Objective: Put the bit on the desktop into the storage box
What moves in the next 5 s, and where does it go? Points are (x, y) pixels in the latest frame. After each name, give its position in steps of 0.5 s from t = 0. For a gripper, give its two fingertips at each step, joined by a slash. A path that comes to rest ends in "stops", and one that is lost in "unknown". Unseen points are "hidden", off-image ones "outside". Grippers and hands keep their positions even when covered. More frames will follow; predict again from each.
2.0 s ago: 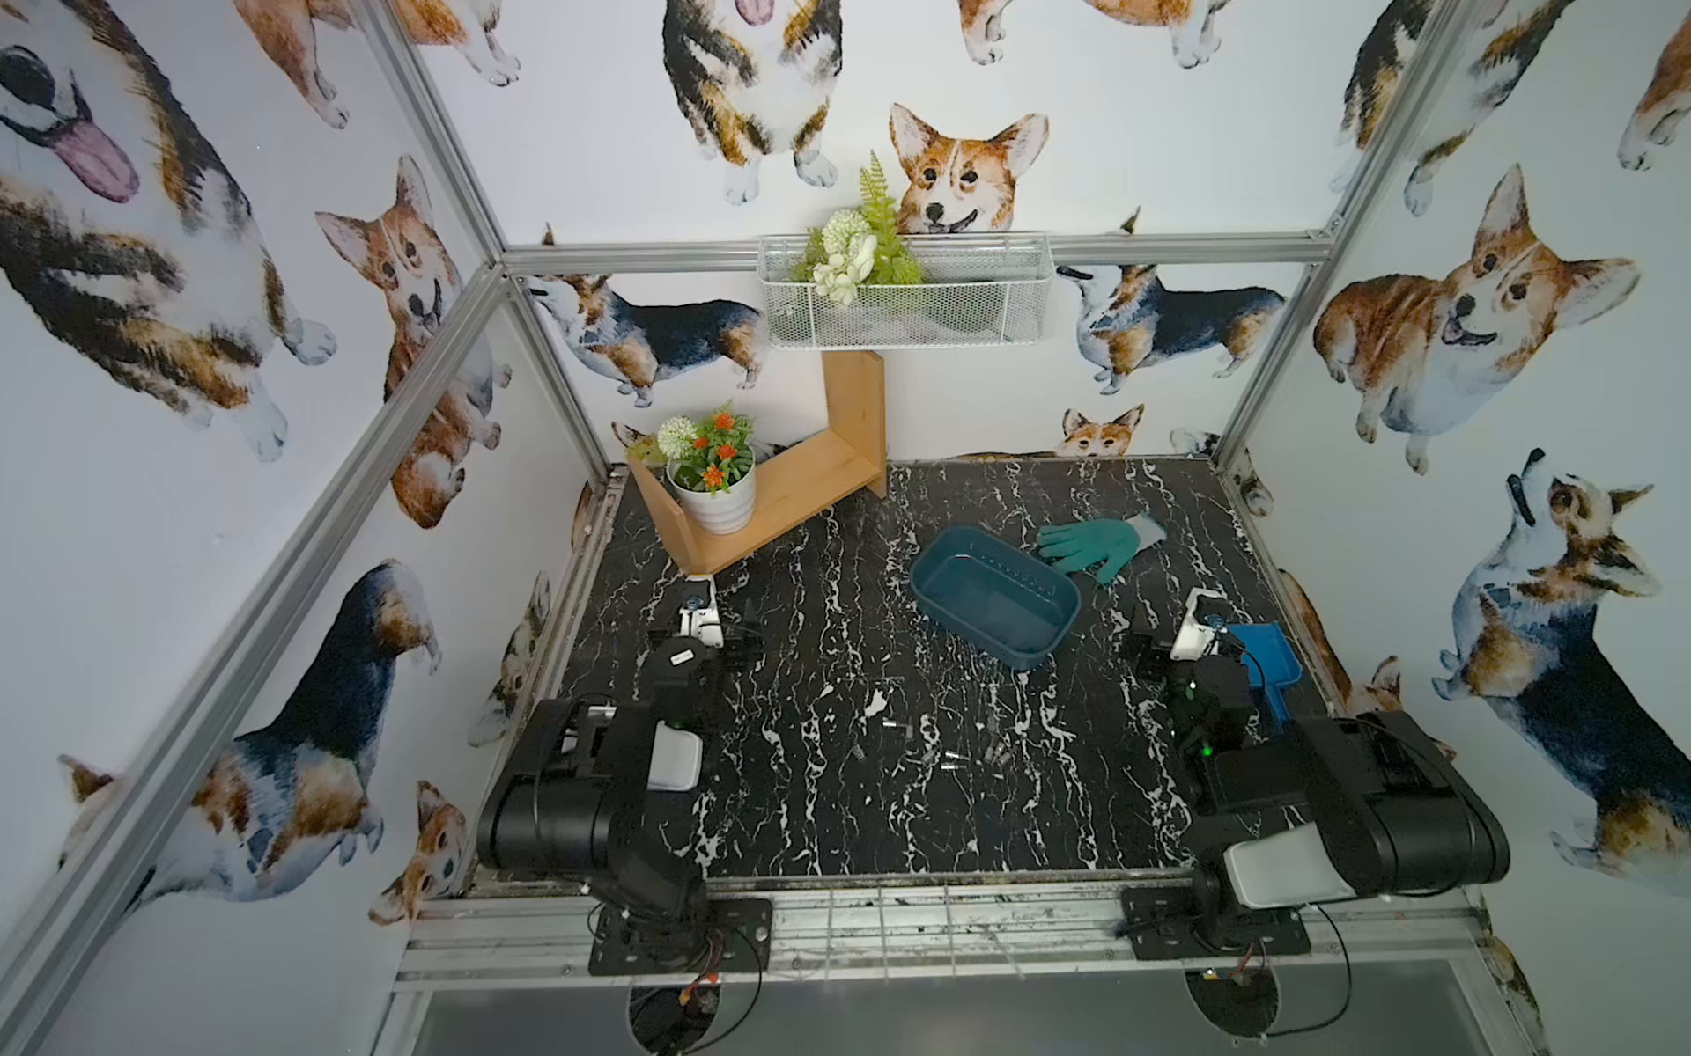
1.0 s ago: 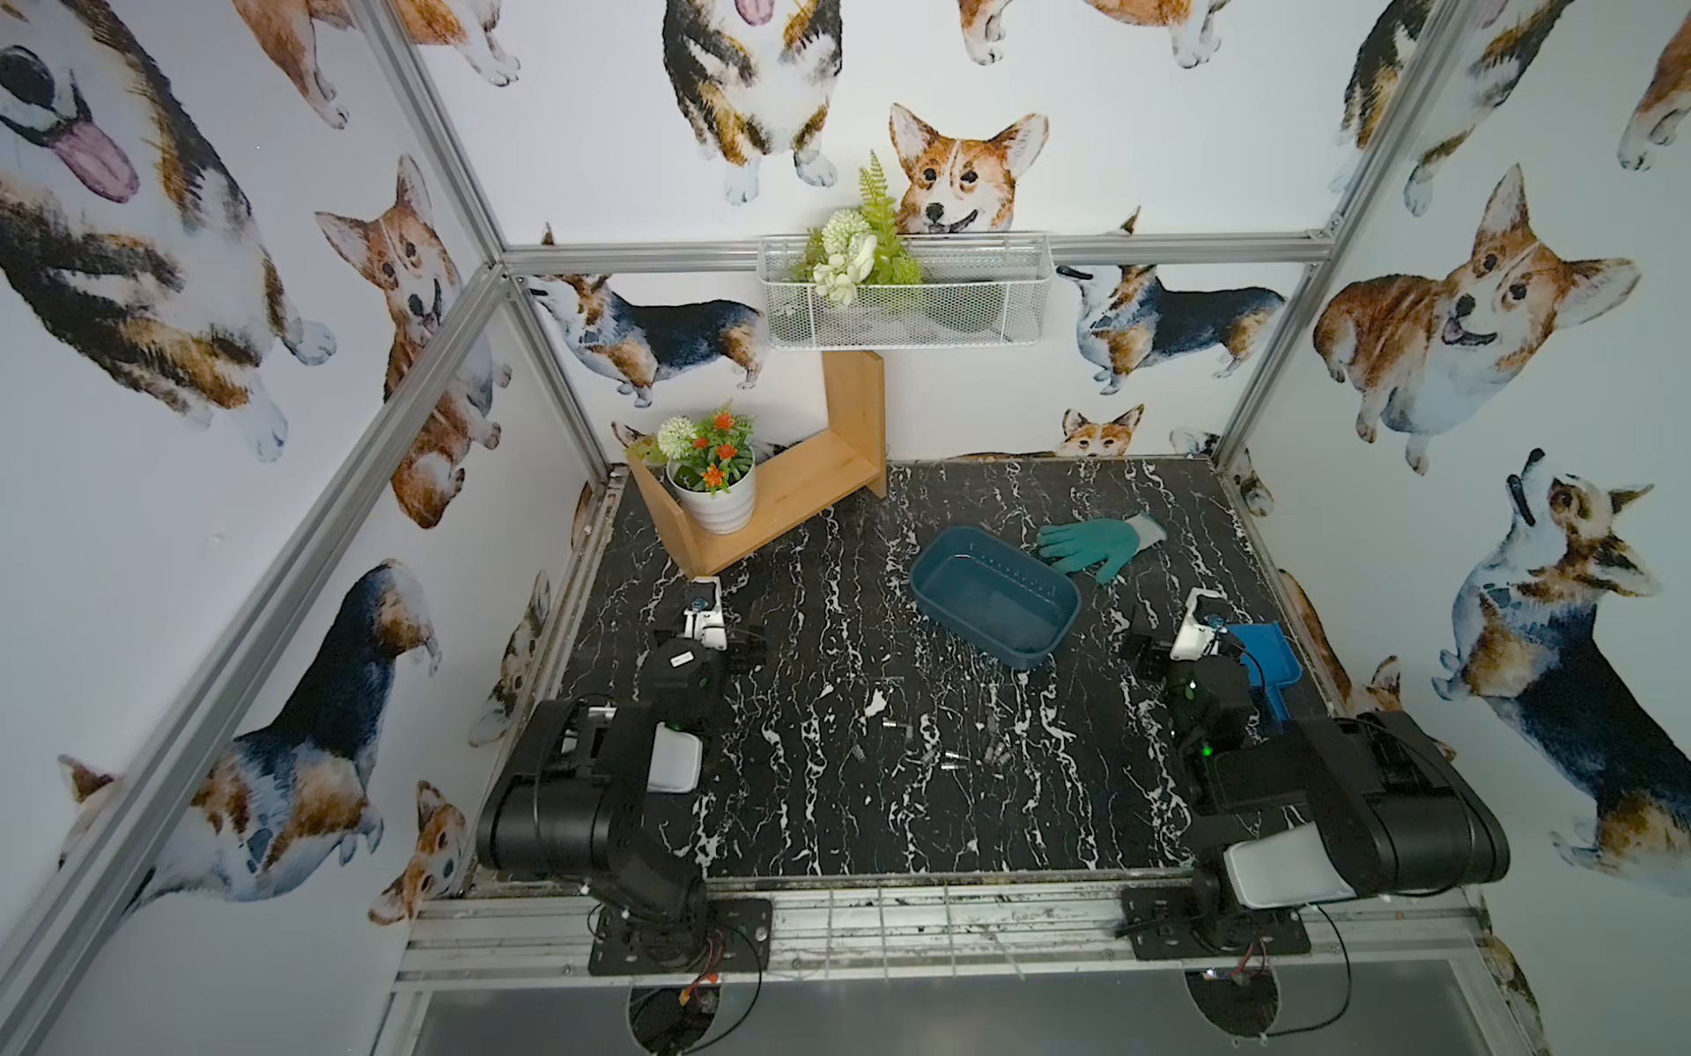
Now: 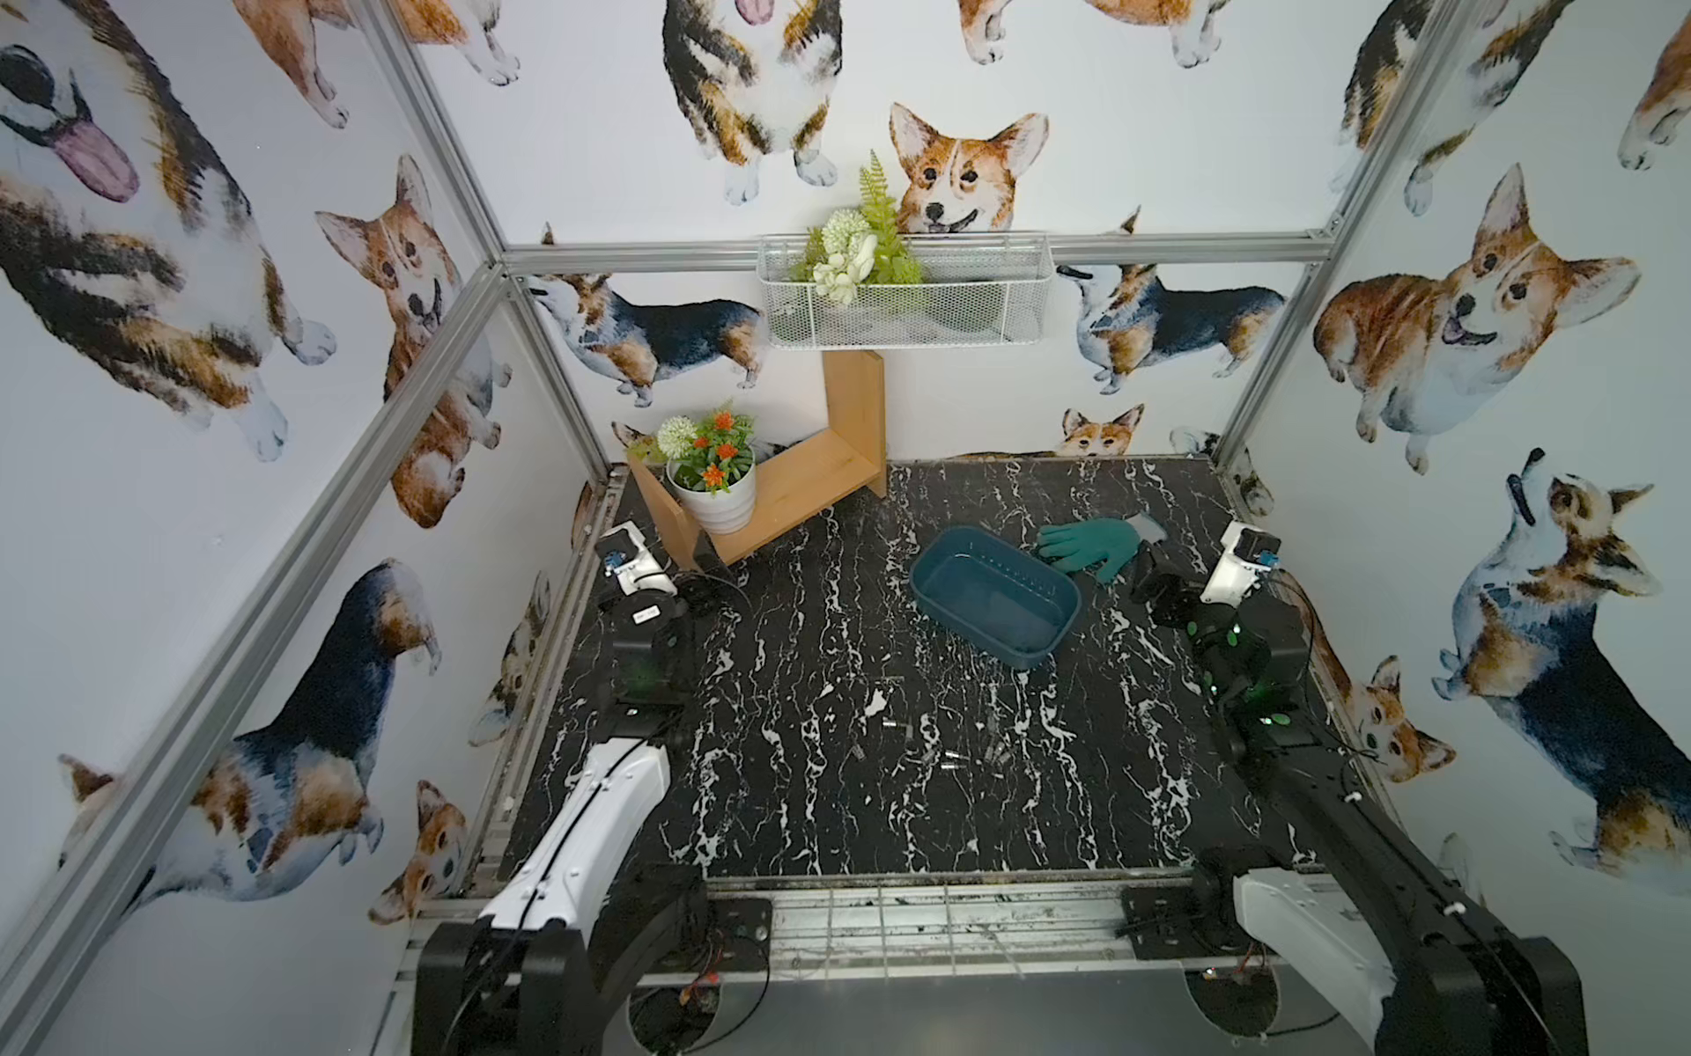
left gripper: (629, 586)/(732, 581) (697, 626)/(794, 641) (753, 665)/(840, 694) stops
right gripper: (1144, 586)/(1250, 591) (1046, 656)/(1138, 635) (995, 715)/(1063, 671) (993, 744)/(1025, 694) (991, 752)/(1010, 712) (986, 758)/(996, 729) (983, 758)/(991, 739) (986, 758)/(991, 747) (987, 711)/(991, 703) (986, 650)/(991, 642) (975, 607)/(980, 599)

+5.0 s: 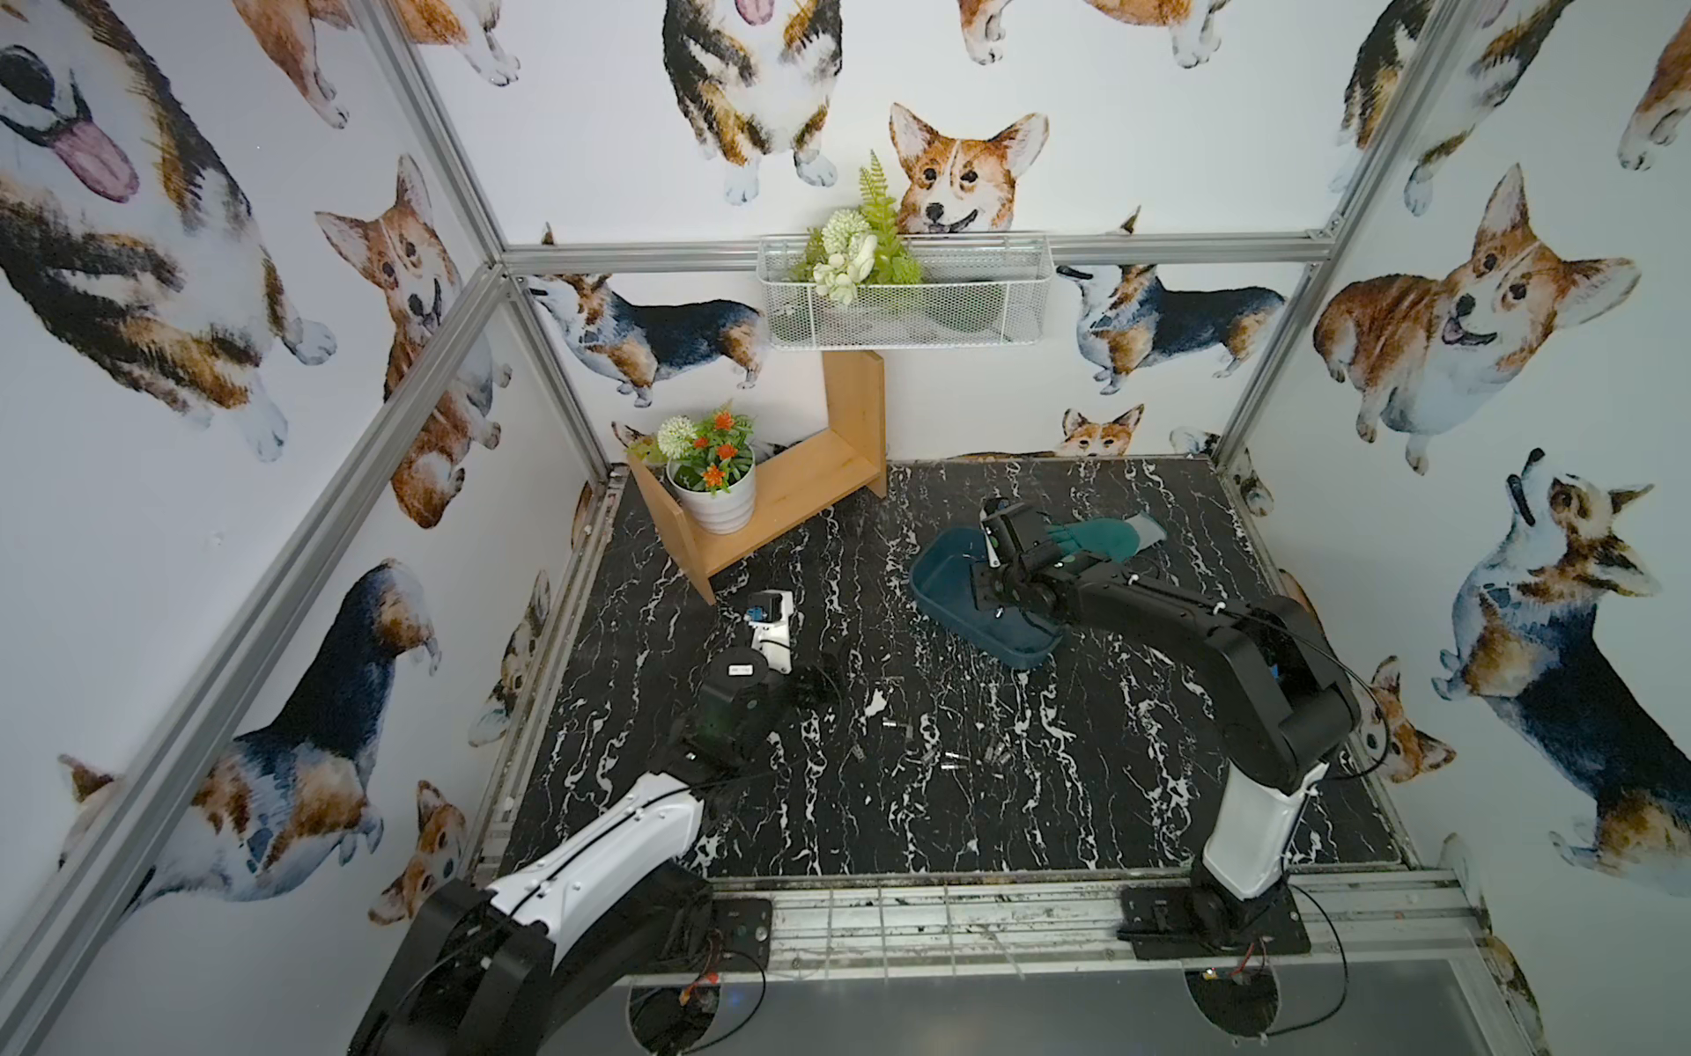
teal storage box: (993, 594) (987, 598) (967, 602) stops
left gripper: (756, 668)/(840, 697) (756, 668)/(840, 697) (756, 668)/(840, 697) (760, 668)/(843, 698) (764, 668)/(845, 700) (777, 668)/(853, 705) (719, 681)/(808, 700) (679, 710)/(771, 705) stops
right gripper: (975, 607)/(980, 599) (947, 607)/(952, 593) (909, 615)/(914, 591) (945, 636)/(954, 607) (980, 657)/(993, 623) (1007, 726)/(1025, 692) (898, 779)/(906, 742) (859, 792)/(864, 763) (857, 792)/(860, 775) (856, 792)/(859, 783) (874, 770)/(876, 763)

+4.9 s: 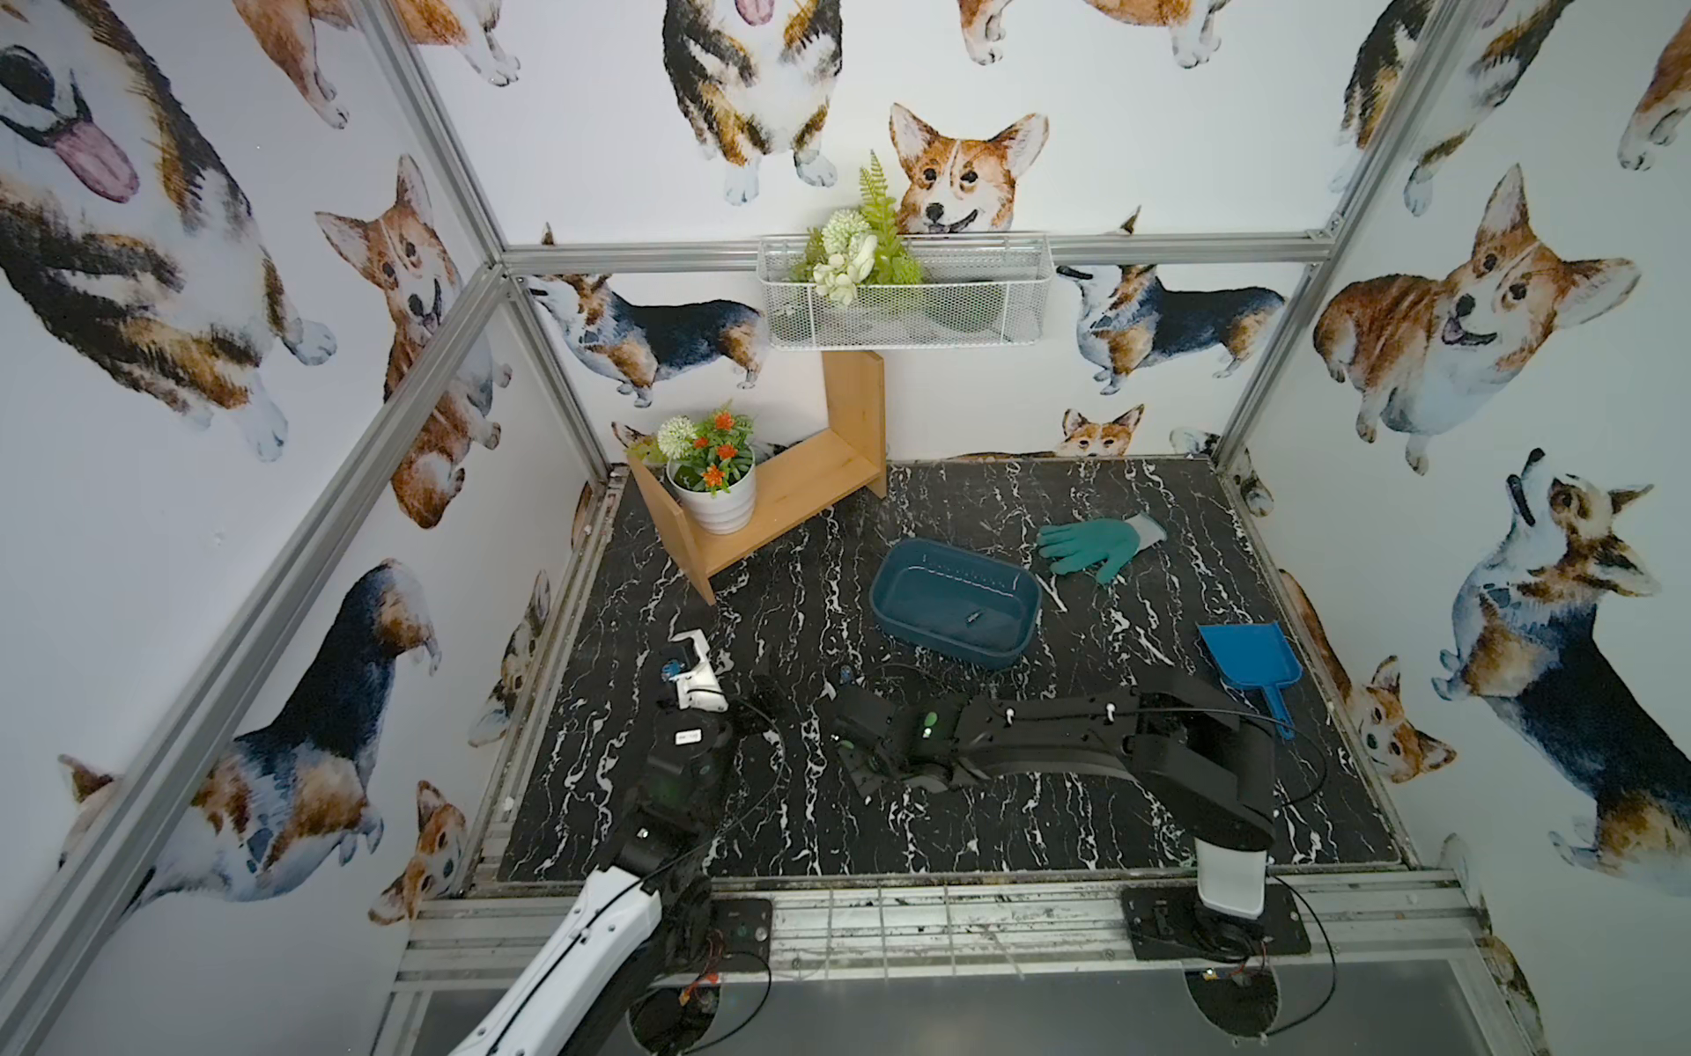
left gripper: (684, 708)/(777, 705) (707, 694)/(798, 707) (748, 684)/(827, 718) (795, 684)/(856, 731) (861, 700)/(898, 755) (878, 707)/(902, 755) (885, 712)/(900, 755) (885, 713)/(898, 755) (883, 713)/(896, 755) (885, 723)/(892, 744) (885, 728)/(890, 740)
right gripper: (859, 789)/(861, 781) (934, 695)/(937, 687) (972, 628)/(975, 620) (959, 623)/(964, 602) (1007, 668)/(1020, 639) (1033, 691)/(1054, 667) (1044, 700)/(1067, 678) stops

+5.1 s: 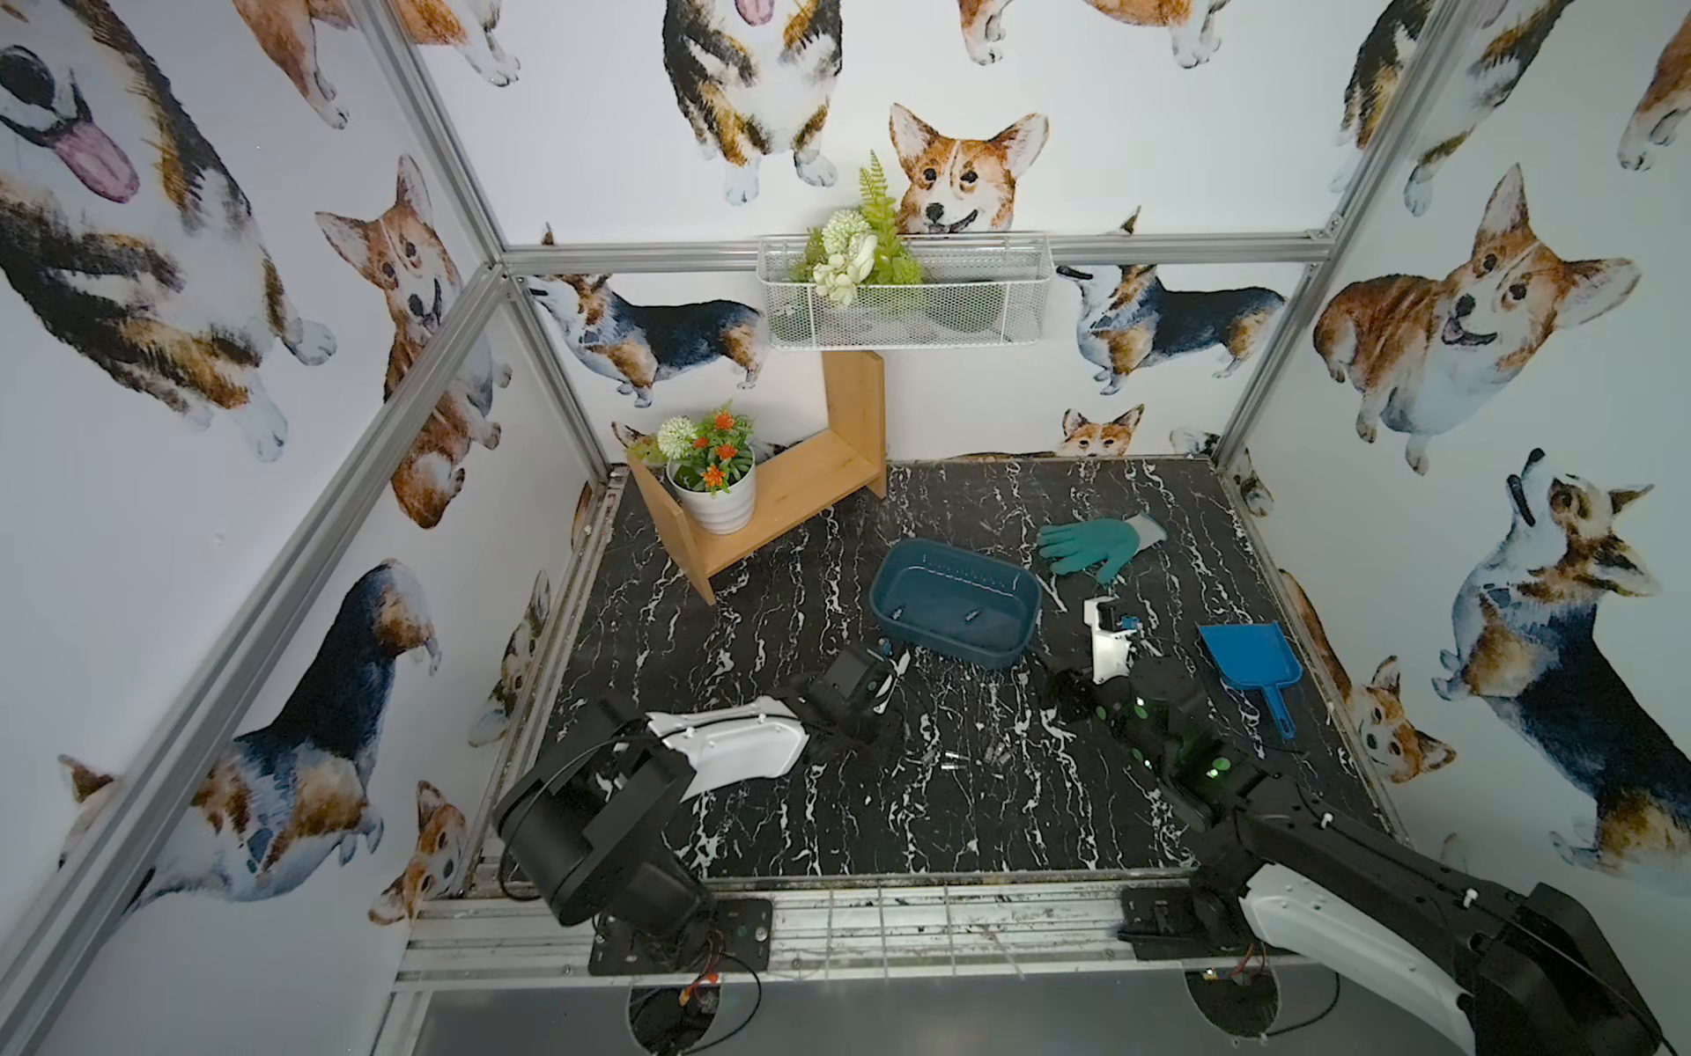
left gripper: (885, 729)/(890, 739) (886, 730)/(892, 745) (889, 732)/(894, 752) (890, 734)/(896, 758) (890, 742)/(896, 752) (896, 734)/(901, 744) (928, 668)/(933, 677) (936, 619)/(943, 632) (913, 602)/(925, 625) (843, 630)/(871, 655) (805, 666)/(839, 685)
right gripper: (1044, 700)/(1067, 678) (1044, 700)/(1067, 678) (1044, 700)/(1067, 678) (1044, 700)/(1067, 678) (1044, 700)/(1067, 678) (1044, 700)/(1067, 678) (1044, 700)/(1067, 678) (1044, 700)/(1067, 678) (1038, 700)/(1062, 677) (1009, 710)/(1029, 684) (968, 737)/(980, 709)

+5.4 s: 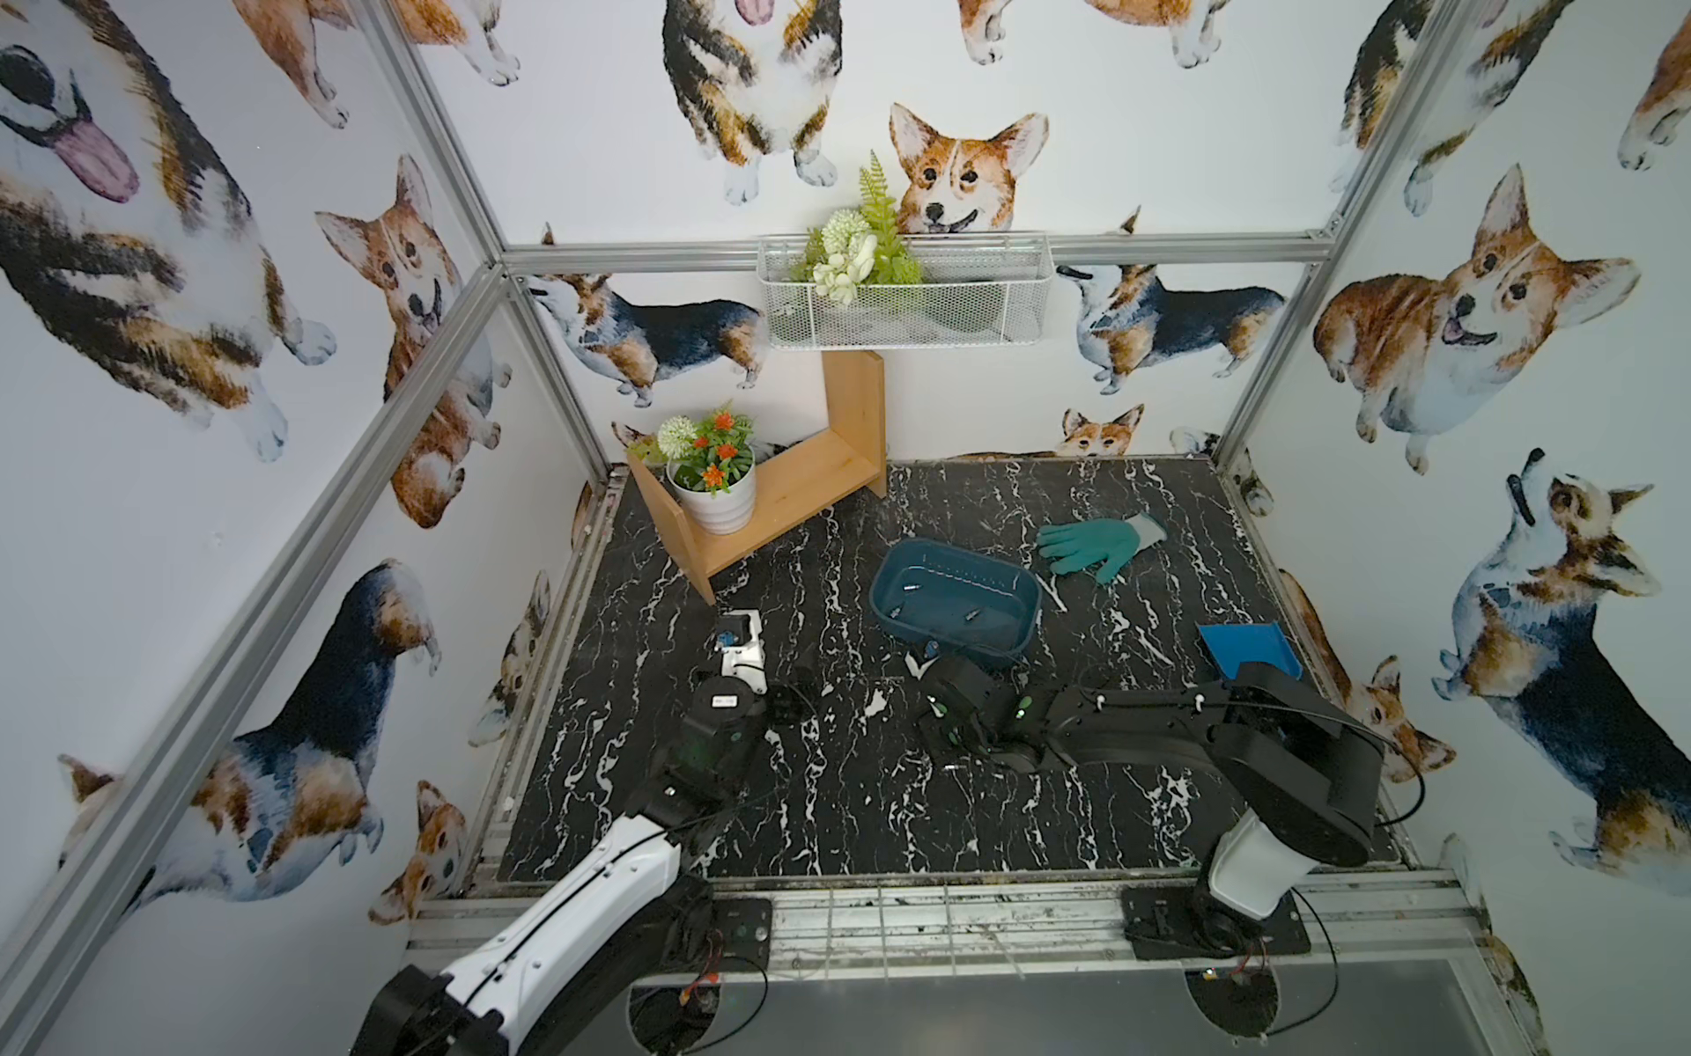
left gripper: (771, 697)/(811, 710) (773, 695)/(813, 708) (774, 694)/(814, 708) (774, 694)/(814, 708) (774, 694)/(814, 708) (776, 694)/(816, 710) (786, 694)/(823, 712) (822, 699)/(852, 722) (885, 731)/(901, 763) (925, 755)/(933, 789) (925, 758)/(930, 789)
right gripper: (933, 760)/(938, 731) (933, 760)/(936, 743) (933, 760)/(935, 752) (949, 727)/(951, 719) (979, 661)/(981, 653) (978, 620)/(982, 606) (984, 618)/(996, 593) (1025, 675)/(1049, 651) (1041, 692)/(1070, 668) (1057, 692)/(1086, 671) (1060, 692)/(1089, 671)

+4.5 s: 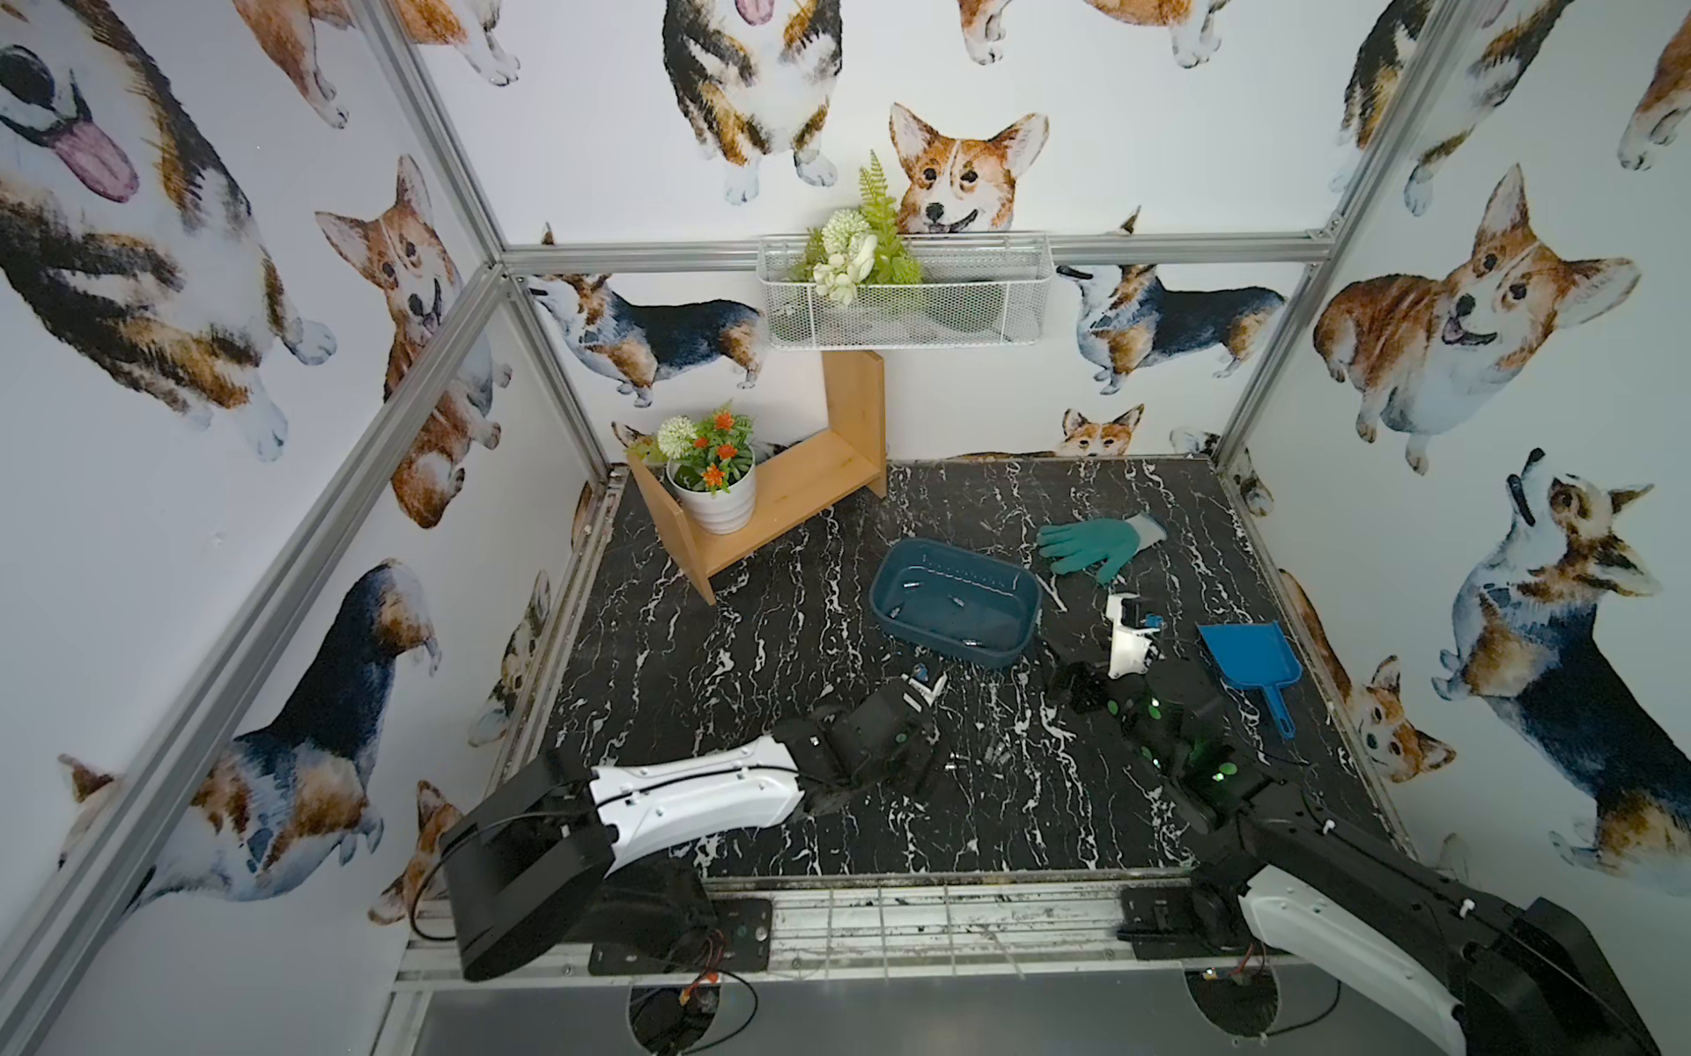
left gripper: (925, 755)/(933, 789) (925, 758)/(930, 789) (923, 762)/(928, 787) (924, 767)/(927, 785) (925, 773)/(927, 784) (925, 771)/(927, 782) (925, 750)/(930, 760) (922, 665)/(928, 676) (929, 622)/(936, 635) (922, 602)/(932, 626) (820, 665)/(852, 685)

